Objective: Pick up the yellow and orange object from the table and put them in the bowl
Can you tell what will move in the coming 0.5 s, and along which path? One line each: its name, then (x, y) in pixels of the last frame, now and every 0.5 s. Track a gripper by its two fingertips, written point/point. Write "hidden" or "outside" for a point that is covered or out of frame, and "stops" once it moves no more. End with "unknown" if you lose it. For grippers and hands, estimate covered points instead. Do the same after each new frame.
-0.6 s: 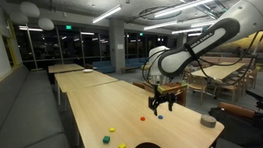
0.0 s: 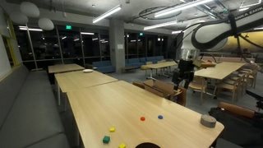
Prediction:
gripper: (185, 88)/(176, 90) (199, 84)/(191, 85)

